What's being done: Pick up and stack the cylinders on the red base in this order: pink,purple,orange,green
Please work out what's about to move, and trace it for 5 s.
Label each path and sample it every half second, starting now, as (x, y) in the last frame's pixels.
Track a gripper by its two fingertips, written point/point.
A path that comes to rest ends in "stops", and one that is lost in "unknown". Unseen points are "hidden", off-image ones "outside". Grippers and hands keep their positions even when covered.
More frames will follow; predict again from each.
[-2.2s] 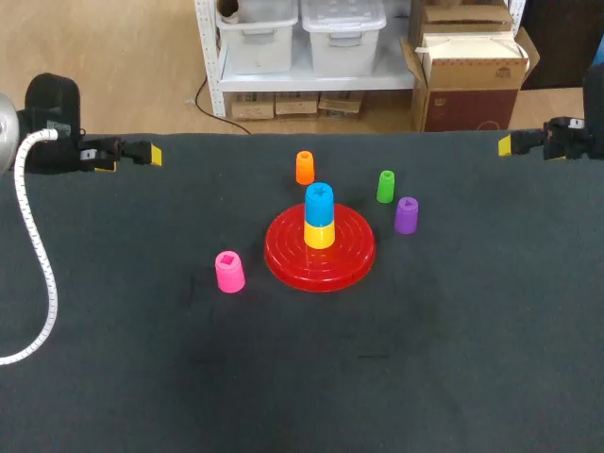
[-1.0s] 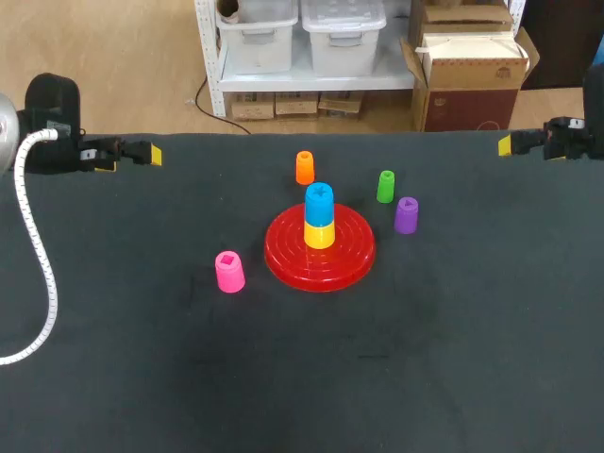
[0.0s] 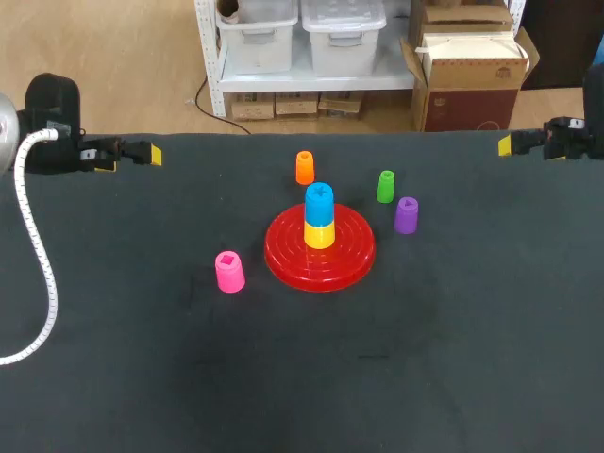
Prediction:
robot's left gripper: (114, 168)/(157, 162) (127, 160)/(169, 162) (126, 163)/(152, 187) (123, 175)/(123, 216) (136, 164)/(130, 203) stops
robot's right gripper: (503, 150)/(545, 153) (503, 150)/(545, 153) (503, 150)/(545, 153) (503, 150)/(545, 153) (503, 150)/(545, 153) (503, 150)/(545, 153) (476, 160)/(518, 155) (338, 201)/(375, 180) (279, 232)/(301, 199) (245, 251)/(256, 211) (239, 268)/(255, 226)

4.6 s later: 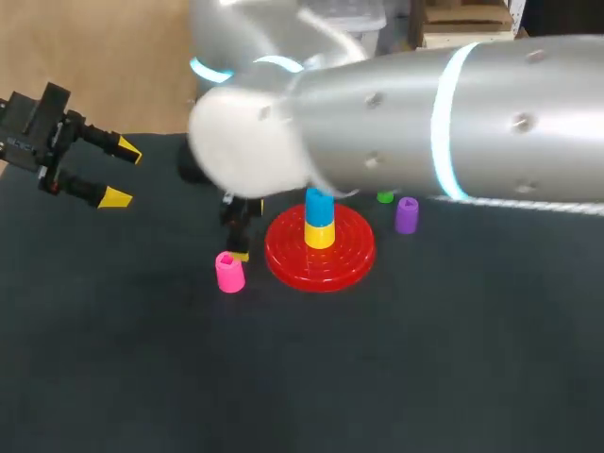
pink cylinder: (229, 272) (229, 272) (229, 272) (229, 273) (256, 225) (289, 193) (323, 180) (333, 179) (329, 185) stops
robot's right gripper: (242, 257)/(255, 215) (236, 272)/(251, 229) (228, 281)/(240, 237) (226, 276)/(233, 250) (233, 229)/(240, 211) (312, 165)/(324, 149) (328, 163)/(340, 147) (342, 177)/(353, 162) (326, 180)/(335, 164) (321, 185)/(331, 170) (346, 166)/(382, 136)

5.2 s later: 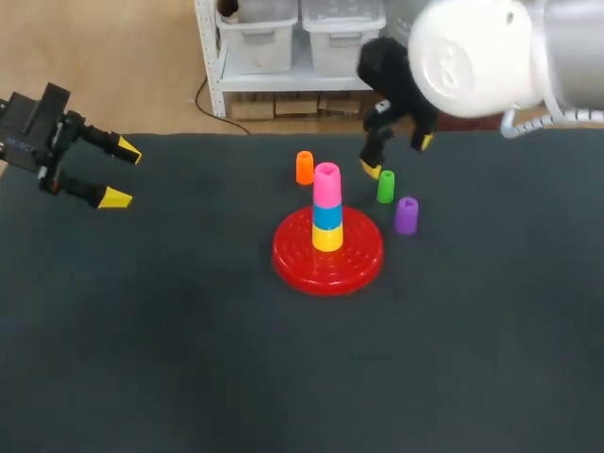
purple cylinder: (407, 215) (407, 215) (407, 215) (407, 215) (407, 215) (410, 176) (355, 127) (343, 140) (331, 152) (326, 163) (327, 156)
robot's right gripper: (376, 174)/(418, 150) (392, 190)/(439, 178) (394, 205)/(443, 196) (393, 209)/(436, 200) (398, 210)/(425, 204) (401, 166)/(419, 160) (343, 123)/(358, 110) (331, 138)/(345, 126) (319, 154)/(331, 141) (316, 162)/(329, 150) (315, 154)/(336, 139)

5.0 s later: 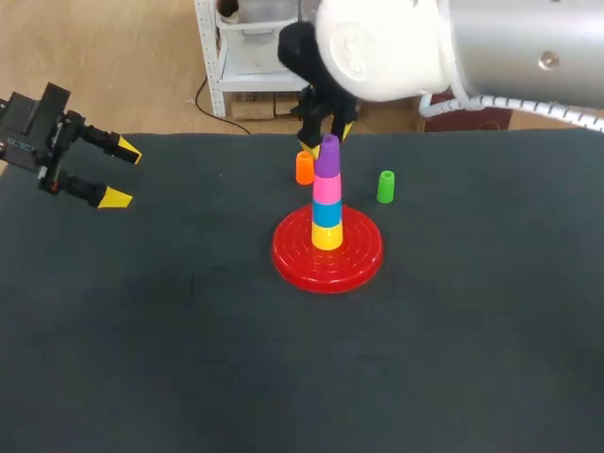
orange cylinder: (305, 168) (305, 168) (305, 168) (305, 168) (305, 168) (305, 166) (305, 152) (313, 134) (321, 115) (327, 120) (328, 128)
robot's right gripper: (315, 154)/(336, 139) (306, 144)/(338, 112) (286, 169)/(317, 142) (288, 180)/(319, 154) (287, 181)/(317, 153) (292, 170)/(312, 152) (301, 139)/(310, 130) (313, 75)/(325, 67) (312, 80)/(326, 72) (322, 110)/(337, 103) (324, 118)/(338, 111)

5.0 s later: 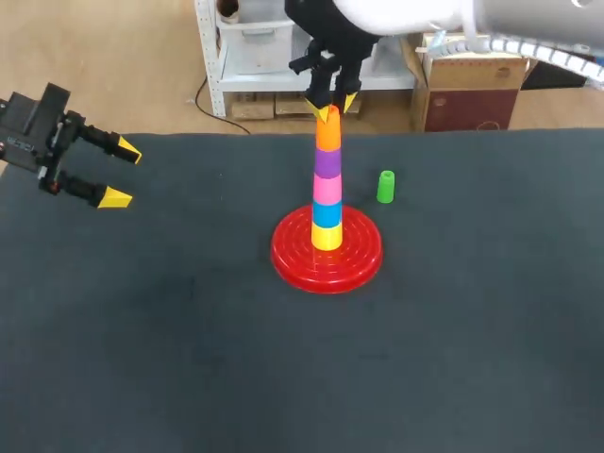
robot's right gripper: (324, 118)/(338, 111) (323, 122)/(337, 116) (327, 109)/(367, 103) (341, 99)/(387, 92) (334, 83)/(381, 75) (361, 152)/(410, 142) (372, 172)/(417, 162) (373, 181)/(417, 169) (371, 180)/(410, 168) (379, 180)/(401, 173) (383, 173)/(395, 169)

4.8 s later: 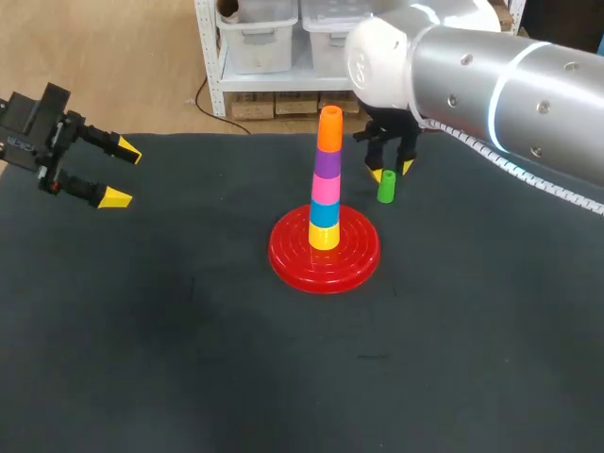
green cylinder: (387, 187) (389, 168) (389, 161) (383, 158) (363, 91) (344, 41) (327, 56) (327, 77) (332, 100) (338, 93) (327, 95)
robot's right gripper: (380, 179)/(400, 173) (383, 161)/(394, 157) (383, 156)/(394, 151) (380, 152)/(391, 147) (367, 75)/(377, 68) (335, 21)/(343, 12) (310, 45)/(318, 36) (314, 75)/(323, 66) (322, 91)/(331, 82) (326, 84)/(334, 75) (314, 86)/(322, 77)

